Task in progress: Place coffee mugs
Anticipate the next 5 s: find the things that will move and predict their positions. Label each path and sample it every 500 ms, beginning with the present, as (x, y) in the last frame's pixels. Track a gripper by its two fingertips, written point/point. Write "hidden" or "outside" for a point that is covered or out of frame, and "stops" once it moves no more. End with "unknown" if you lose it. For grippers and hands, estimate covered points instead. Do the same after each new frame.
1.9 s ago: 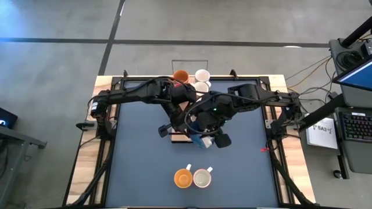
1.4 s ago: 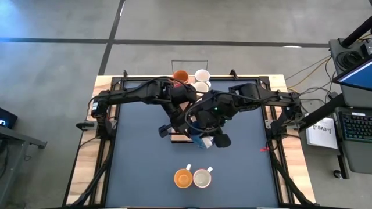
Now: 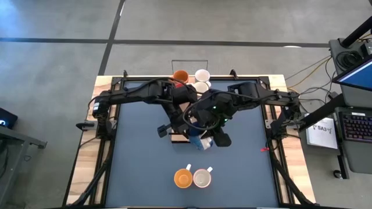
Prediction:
white mug with blue interior: (201, 139) (197, 131) (190, 116) (183, 109) (181, 106) (181, 105) hidden hidden hidden hidden hidden
robot's left gripper: (189, 136)/(189, 136) (186, 133)/(186, 133) (182, 113)/(182, 113) (176, 113)/(176, 113) (177, 110)/(177, 110) (180, 107)/(180, 107) (180, 110)/(180, 110) (182, 110)/(182, 110) (183, 110)/(183, 110) (183, 112)/(183, 112) (184, 111)/(185, 113)
robot's right gripper: (201, 141)/(199, 137) (203, 135)/(201, 131) (213, 127)/(212, 123) (214, 124)/(213, 120) stops

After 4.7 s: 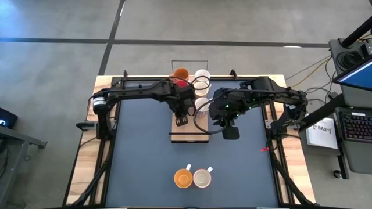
white mug with pink rim: (202, 178) (202, 178) (202, 178) (202, 178) (202, 178) (202, 178) (203, 177) (205, 175) (226, 158) (227, 136) (219, 121)
robot's left gripper: (184, 113)/(185, 115) (183, 108)/(183, 110) (171, 117)/(172, 121) (160, 140)/(161, 144) (160, 148)/(160, 152) (162, 144)/(162, 148) (164, 139)/(165, 142) stops
robot's right gripper: (214, 124)/(213, 120) (214, 124)/(213, 121) (216, 148)/(215, 144) (202, 181)/(201, 178) (207, 184)/(207, 182) (211, 186)/(208, 180) (213, 184)/(209, 180) (211, 181)/(211, 180) (228, 169)/(228, 168) (233, 144)/(233, 144) (212, 127)/(212, 127)

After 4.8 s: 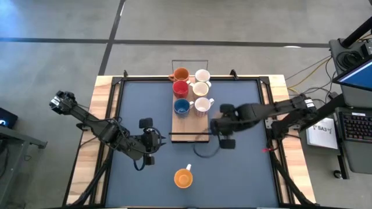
white mug with pink rim: (219, 121) hidden hidden hidden hidden (202, 123) stops
white mug with yellow-orange interior: (184, 178) (184, 178) (184, 178) (184, 178) (184, 178) (184, 178) (184, 178) (184, 178) (179, 173) (167, 161) (155, 149)
robot's left gripper: (166, 138)/(166, 142) (165, 138)/(165, 142) (165, 138)/(165, 142) (164, 138)/(165, 141) (166, 137)/(166, 141) (174, 151)/(173, 155) (171, 175)/(169, 178) (176, 180)/(173, 182) (178, 183)/(176, 185) (172, 179)/(172, 179) (153, 159)/(153, 159)
robot's right gripper: (220, 129)/(220, 128) (208, 130)/(207, 130) (203, 132)/(203, 132) (203, 133)/(202, 132) (203, 131)/(203, 129) (210, 128)/(210, 126) (217, 139)/(218, 137) (219, 141)/(219, 139) (219, 141)/(220, 139) (221, 140)/(222, 138) (223, 138)/(223, 136)

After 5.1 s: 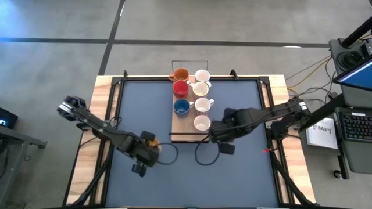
white mug with yellow-orange interior: (152, 146) (156, 131) (159, 130) (161, 130) (161, 132) (161, 132) (160, 129) hidden hidden hidden hidden
robot's left gripper: (151, 156)/(151, 156) (156, 140)/(156, 141) (160, 135)/(160, 136) (161, 134)/(162, 138) (159, 134)/(158, 138) (154, 132)/(152, 136) (158, 135)/(158, 135) (167, 132)/(167, 132) (171, 133)/(170, 133) (175, 132)/(175, 133) (177, 133)/(177, 134)
robot's right gripper: (223, 134)/(223, 132) (225, 125)/(226, 123) (231, 126)/(232, 124) (229, 130)/(230, 128) (233, 131)/(234, 129) stops

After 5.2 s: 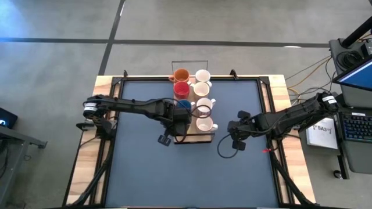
robot's left gripper: (178, 133)/(178, 134) (179, 134)/(179, 134) (178, 134)/(177, 134) (179, 132)/(178, 135) (178, 130)/(176, 133) (166, 122)/(165, 126) (157, 120)/(157, 123) (153, 119)/(153, 123) (156, 121)/(156, 125) stops
robot's right gripper: (232, 132)/(232, 130) (231, 132)/(231, 131) (231, 132)/(231, 131) (231, 133)/(231, 131) (230, 133)/(230, 131) (224, 132)/(224, 130) (226, 130)/(226, 128) (228, 132)/(228, 130) (230, 132)/(230, 130) (230, 132)/(230, 130) (230, 126)/(230, 124)

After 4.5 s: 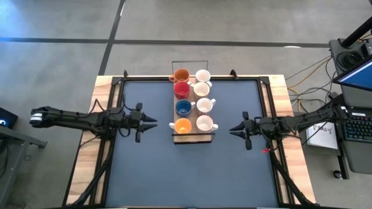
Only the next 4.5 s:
robot's left gripper: (158, 121)/(158, 124) (156, 122)/(156, 125) (155, 122)/(156, 124) (155, 117)/(156, 120) (152, 115)/(153, 118) (145, 106)/(146, 109) stops
robot's right gripper: (230, 132)/(230, 130) (230, 126)/(230, 124) stops

